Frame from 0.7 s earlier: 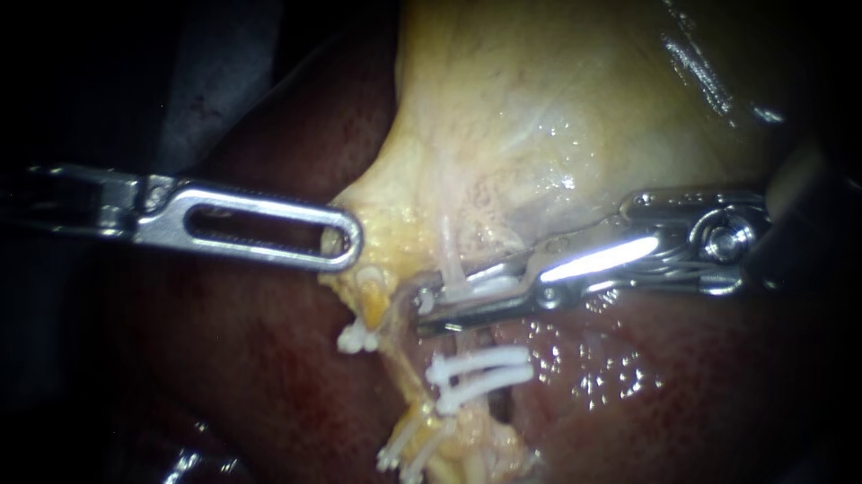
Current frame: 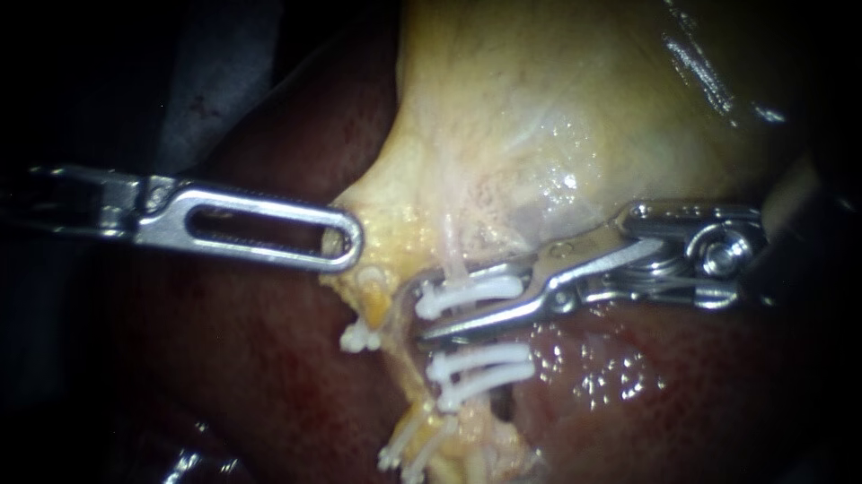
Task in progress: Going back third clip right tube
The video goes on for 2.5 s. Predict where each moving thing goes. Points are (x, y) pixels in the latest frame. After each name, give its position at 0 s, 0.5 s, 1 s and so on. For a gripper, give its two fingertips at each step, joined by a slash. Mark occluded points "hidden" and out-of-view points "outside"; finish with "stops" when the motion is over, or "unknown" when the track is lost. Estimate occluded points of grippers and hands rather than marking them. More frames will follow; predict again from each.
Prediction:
right gripper: (416, 280)/(420, 337) (419, 273)/(424, 348) (475, 247)/(485, 323) (520, 215)/(531, 297) (545, 191)/(557, 279) (558, 191)/(572, 278)

